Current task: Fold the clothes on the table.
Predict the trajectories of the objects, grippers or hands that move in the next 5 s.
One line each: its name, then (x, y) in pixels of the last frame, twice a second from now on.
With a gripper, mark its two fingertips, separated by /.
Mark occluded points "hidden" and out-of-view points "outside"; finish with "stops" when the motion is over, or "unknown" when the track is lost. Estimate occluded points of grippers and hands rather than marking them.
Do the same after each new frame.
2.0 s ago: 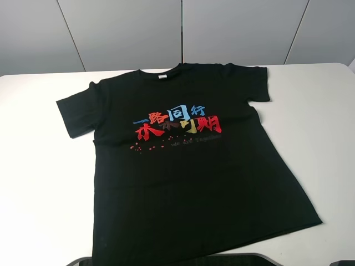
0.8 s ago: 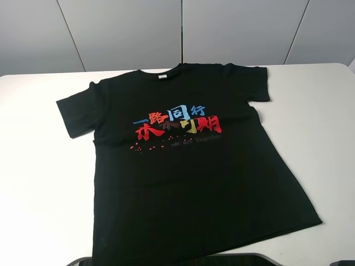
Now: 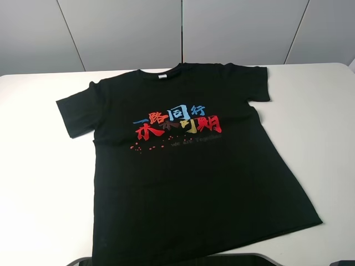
left gripper: outside (12, 108)/(13, 113) (44, 107)/(55, 135) (70, 112)/(74, 142) (80, 118)/(78, 143) (91, 125)/(92, 146) (97, 128)/(100, 146) (99, 131)/(101, 146) (100, 135)/(101, 150) (100, 137)/(102, 151) (100, 138)/(101, 150)
right gripper: outside (303, 79)/(308, 86) (267, 85)/(272, 90) (258, 102)/(262, 114) (256, 108)/(261, 126) (250, 107)/(256, 123) (246, 109)/(252, 124) (245, 110)/(250, 125) stops

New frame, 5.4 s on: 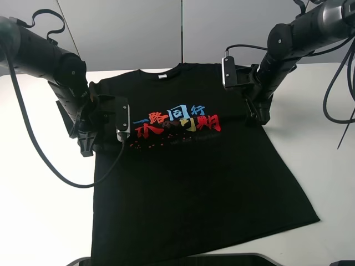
black printed T-shirt: (184, 155) (184, 154) (183, 153) (181, 151) (181, 149) (179, 146) (176, 131) (172, 80) (173, 33) (169, 38) (170, 67)
left gripper: (100, 139)/(101, 149) (100, 139)/(101, 149) (100, 140)/(100, 147) (100, 139)/(100, 143) (100, 138)/(100, 141) (101, 132)/(101, 135) (95, 104)/(95, 107) (93, 54)/(93, 57) (99, 12)/(99, 15) (100, 24)/(99, 26) (94, 58)/(93, 61)
right gripper: (245, 114)/(248, 124) (244, 116)/(246, 123) (244, 117)/(246, 122) (244, 116)/(245, 119) (243, 114)/(244, 117) (243, 108)/(244, 111) (244, 81)/(246, 84) (245, 32)/(247, 35) (245, 0)/(248, 0) (249, 7)/(251, 10) (249, 49)/(251, 52)

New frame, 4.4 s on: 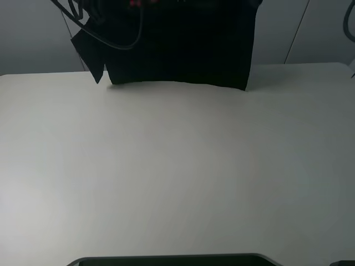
black printed T-shirt: (169, 34) (170, 64) (172, 93) (171, 117) (162, 116) (153, 115) (152, 111) (150, 107) (146, 84) (151, 55) (164, 35)
left gripper: (100, 19)/(100, 22) (95, 54)/(94, 57) (89, 88)/(88, 91) (84, 115)/(83, 118) (78, 113)/(77, 116) (72, 111)/(71, 114) (76, 116)/(75, 119) (76, 112)/(75, 115) (80, 77)/(79, 80) (80, 39)/(79, 42) (80, 12)/(79, 15)
right gripper: (249, 2)/(251, 4) (249, 44)/(251, 47) (249, 86)/(252, 89) (248, 119)/(251, 121) (243, 110)/(245, 112) (237, 102)/(240, 104) (229, 91)/(231, 93) (223, 92)/(225, 94) (223, 65)/(225, 67) (233, 30)/(236, 32) (248, 6)/(250, 8)

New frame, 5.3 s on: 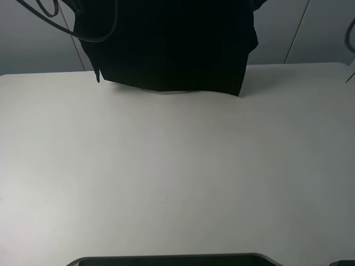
black printed T-shirt: (168, 35) (166, 45) (165, 70) (163, 82) (161, 95) (161, 94) (161, 90) (161, 85) (162, 90) stops
left gripper: (84, 11)/(83, 13) (84, 33)/(83, 36) (84, 61)/(83, 64) (87, 76)/(85, 79) (90, 92)/(88, 95) (93, 94)/(91, 97) (96, 92)/(94, 95) (99, 90)/(97, 93) (108, 103)/(106, 106) (110, 102)/(106, 107) (105, 69)/(101, 73)
right gripper: (249, 7)/(251, 9) (249, 17)/(251, 18) (247, 40)/(250, 42) (244, 55)/(246, 58) (240, 70)/(242, 73) (237, 73)/(239, 76) (234, 73)/(236, 76) (231, 73)/(233, 75) (227, 75)/(229, 78) (222, 69)/(229, 75) (227, 20)/(236, 30)

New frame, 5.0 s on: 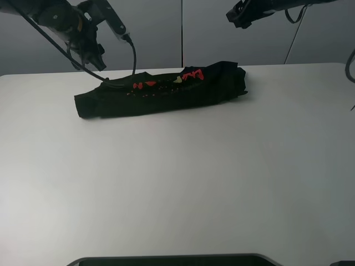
black printed T-shirt: (163, 91) (163, 91) (163, 91) (163, 93) (160, 97) (162, 111) (167, 127) stops
left gripper: (104, 66)/(101, 70) (115, 61)/(113, 65) (121, 89)/(119, 93) (130, 109)/(127, 112) (126, 111)/(124, 114) (121, 121)/(118, 124) (117, 132)/(114, 135) (116, 115)/(114, 117) (113, 112)/(109, 114) stops
right gripper: (227, 16)/(236, 25) (222, 26)/(224, 31) (216, 75)/(218, 80) (217, 81)/(219, 85) (214, 86)/(216, 89) (226, 96)/(228, 99) (242, 111)/(245, 114) (243, 90)/(247, 94) (250, 91)/(276, 86) (255, 102)/(279, 110) (247, 114)/(267, 124)

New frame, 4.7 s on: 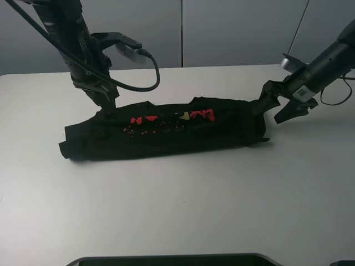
black printed T-shirt: (168, 130) (168, 130) (168, 130) (165, 130) (159, 131) (170, 122) (197, 105) (219, 91) (197, 102) (185, 112) (182, 118)
left gripper: (113, 112)/(109, 114) (113, 112)/(109, 114) (113, 112)/(109, 114) (113, 112)/(109, 114) (113, 112)/(109, 114) (113, 112)/(109, 114) (113, 112)/(109, 114) (113, 111)/(110, 113) (103, 63)/(100, 66) (89, 30)/(85, 33) (84, 23)/(80, 27)
right gripper: (254, 112)/(276, 121) (242, 115)/(261, 125) (243, 116)/(260, 126) (240, 119)/(257, 128) (237, 126)/(249, 132) (247, 111)/(252, 115) (264, 75)/(269, 79) (271, 44)/(276, 49) (229, 54)/(234, 59) (188, 80)/(192, 84) (171, 102)/(175, 106)

